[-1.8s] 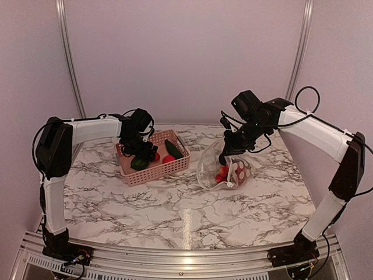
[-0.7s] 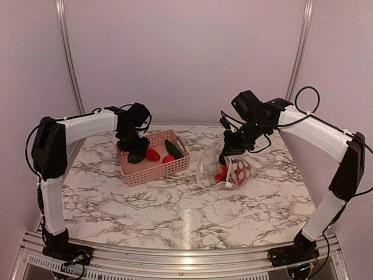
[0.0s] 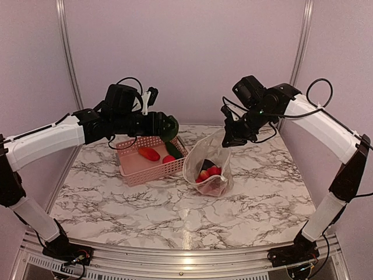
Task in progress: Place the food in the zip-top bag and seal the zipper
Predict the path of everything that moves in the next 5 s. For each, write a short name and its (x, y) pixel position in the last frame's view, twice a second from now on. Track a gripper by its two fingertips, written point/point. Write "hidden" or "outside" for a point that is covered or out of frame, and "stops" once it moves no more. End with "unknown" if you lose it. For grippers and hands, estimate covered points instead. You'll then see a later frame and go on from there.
green bell pepper: (168, 128) (197, 138) (214, 157) (221, 155) hidden hidden (214, 165) (213, 167) (213, 169) (213, 166) (216, 164)
clear zip-top bag: (209, 164) (216, 171) (216, 174) (217, 172) (217, 173) (217, 171) (214, 169) (213, 170) (215, 172) (220, 166) (226, 161)
bunch of small red fruits: (210, 177) (216, 184) (214, 183) (216, 183) (219, 187) (221, 186) (217, 184) (214, 185) (216, 186) (220, 183) (226, 180)
dark purple fruit: (209, 166) (214, 174) hidden hidden hidden hidden (210, 171) hidden hidden hidden (224, 171)
robot's left gripper: (163, 127)/(175, 126) (191, 133)/(203, 136) (207, 155)/(221, 159) (213, 152)/(228, 156) (206, 153)/(222, 155) (199, 146)/(226, 149) (184, 128)/(210, 126) (176, 160)/(190, 159) (199, 162)/(199, 162) (205, 148)/(205, 148) (209, 134)/(220, 131)
robot's right gripper: (223, 146)/(223, 146) (225, 152)/(225, 152) (225, 150)/(225, 150) (226, 148)/(226, 148) (224, 150)/(224, 150) (227, 147)/(227, 147) (225, 148)/(225, 148) (225, 153)/(225, 153) (226, 159)/(230, 160) (237, 158)/(238, 158) (245, 146)/(245, 146)

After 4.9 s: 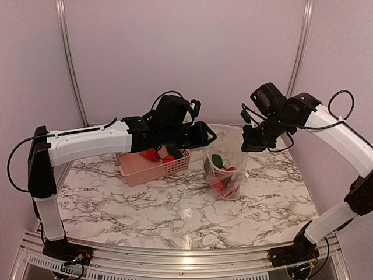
green bell pepper: (214, 163) (229, 165) (227, 164) (226, 165) (224, 166) (224, 166) (223, 167) (223, 167) (223, 167) (222, 167) (221, 170)
round red fruit: (169, 161) (169, 161) (169, 161) (170, 162) (168, 171) (166, 180) (166, 180) (166, 180) (169, 173) (185, 155) (205, 158)
red-orange mango: (149, 153) (149, 153) (149, 153) hidden hidden (152, 167) (152, 167) hidden hidden (152, 167) (152, 167)
dark green cucumber: (174, 150) (174, 150) (174, 150) (174, 152) (176, 161) (177, 169) stops
clear zip-top bag: (225, 161) (238, 162) (234, 162) (234, 163) (233, 163) (232, 163) (231, 164) (230, 165) stops
pink perforated basket: (153, 158) (153, 158) (153, 158) (152, 160) (151, 166) (150, 172) stops
bunch of small red fruits: (224, 181) (246, 174) (243, 176) (242, 177) (241, 178) (240, 178) (240, 178) (239, 179) (238, 180) (238, 180) (236, 183)
dark purple fruit: (223, 171) (238, 163) (235, 163) (234, 164) (233, 164) (232, 164) (231, 164) stops
robot's left gripper: (209, 139)/(215, 137) (181, 134)/(204, 130) (152, 134)/(175, 132) (156, 161)/(170, 161) (153, 177)/(165, 178) (145, 165)/(159, 166) (155, 172)/(172, 170) (157, 181)/(173, 179) (163, 181)/(175, 181) (172, 155)/(185, 153) (210, 153)/(221, 154)
robot's right gripper: (243, 149)/(243, 149) (245, 145)/(245, 145) (239, 145)/(239, 145) (240, 145)/(240, 145) (239, 147)/(239, 147) (237, 147)/(237, 147) (236, 148)/(236, 148) (236, 150)/(236, 150) (236, 152)/(236, 152) stops

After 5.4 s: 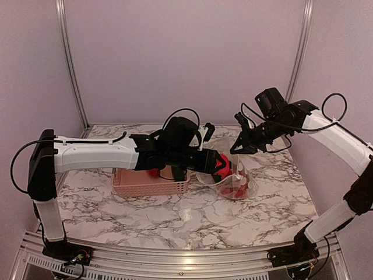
green bell pepper: (219, 173) hidden hidden (214, 171) (213, 171) (215, 168) (213, 166) (207, 170) stops
round red fruit: (221, 164) (229, 165) (230, 165) (230, 165) (230, 165) (231, 162) (228, 160) (221, 162) stops
clear zip-top bag: (228, 169) (227, 173) (225, 173) (223, 170) (223, 170) (225, 166) (227, 163) (224, 165) (221, 165) (219, 164) (218, 164)
bunch of small red fruits: (234, 185) (228, 190) (227, 190) (227, 191) (227, 191) (228, 189) (228, 184) (224, 183) stops
robot's left gripper: (213, 164)/(225, 165) (217, 161)/(230, 162) (207, 154)/(231, 156) (179, 145)/(202, 145) (191, 158)/(200, 158) (202, 156)/(202, 156) (218, 146)/(218, 146) (199, 151)/(222, 152) (176, 145)/(200, 151) (136, 145)/(160, 143) (143, 157)/(161, 153)
robot's right gripper: (231, 152)/(231, 152) (232, 149)/(232, 149) (231, 151)/(231, 151) (230, 150)/(230, 150) (229, 150)/(229, 150) (234, 155)/(234, 155) (244, 150)/(244, 150) (242, 152)/(242, 152) (237, 149)/(237, 149) (235, 149)/(235, 149) (234, 149)/(234, 149)

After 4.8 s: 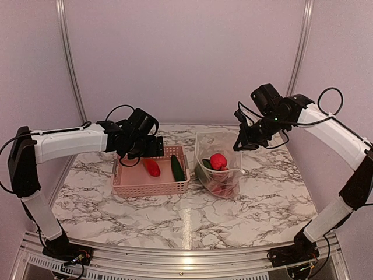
red-orange mango: (152, 167) (152, 167) (152, 167) (150, 167) (154, 152) (190, 123) (206, 145) (213, 157) (209, 156) (209, 160) (209, 166)
robot's left gripper: (141, 152)/(162, 149) (147, 159)/(163, 155) (144, 169)/(157, 163) (146, 172)/(156, 168) (149, 156)/(159, 152) (186, 125)/(197, 122) (202, 149)/(210, 147) (209, 165)/(218, 161) (207, 162)/(216, 156) (203, 157)/(219, 148) (202, 129)/(217, 122)

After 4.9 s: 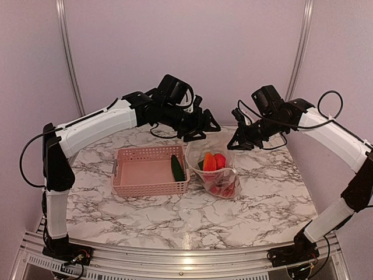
green bell pepper: (204, 167) (204, 168) (203, 169) (203, 169) (201, 161) (201, 156) (205, 166) hidden hidden hidden hidden
red-orange mango: (209, 165) (209, 168) (209, 170) (209, 170) (210, 162) (212, 158) (211, 166) (210, 167) (209, 169) stops
clear zip-top bag: (214, 165) (214, 165) (214, 165) (214, 165) (214, 157) (217, 154) (218, 164) (217, 164) (216, 165) stops
bunch of small red fruits: (223, 184) (223, 184) (224, 184) (224, 184) (218, 177) (215, 175) (222, 185) stops
robot's left gripper: (205, 138)/(220, 130) (179, 132)/(193, 129) (188, 151)/(201, 150) (183, 166)/(193, 165) (206, 139)/(206, 139) (207, 145)/(212, 143) (171, 139)/(195, 137) (147, 148)/(162, 143) (163, 160)/(175, 155) (166, 164)/(177, 159) (164, 163)/(176, 159)
robot's right gripper: (228, 147)/(228, 147) (227, 146)/(227, 146) (226, 146)/(226, 146) (226, 146)/(226, 146) (229, 135)/(229, 135) (233, 147)/(233, 147) (232, 148)/(232, 148) (231, 149)/(231, 149) (231, 150)/(231, 150) (231, 150)/(231, 150) (228, 152)/(228, 152)

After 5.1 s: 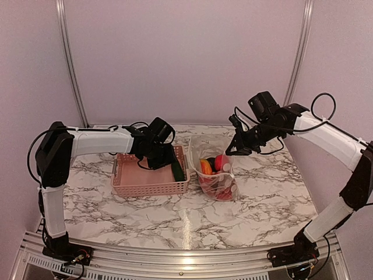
dark green cucumber: (178, 169) (177, 169) (178, 169) (176, 155) (195, 140) (211, 128) (211, 138) (217, 150) (217, 157) stops
robot's left gripper: (164, 165)/(175, 161) (170, 169)/(181, 165) (174, 168)/(182, 165) (167, 143)/(175, 140) (193, 121)/(202, 119) (209, 121)/(217, 121) (204, 129)/(213, 129) (210, 136)/(224, 135) (195, 121)/(213, 121) (184, 150)/(196, 149) (196, 159)/(197, 158)

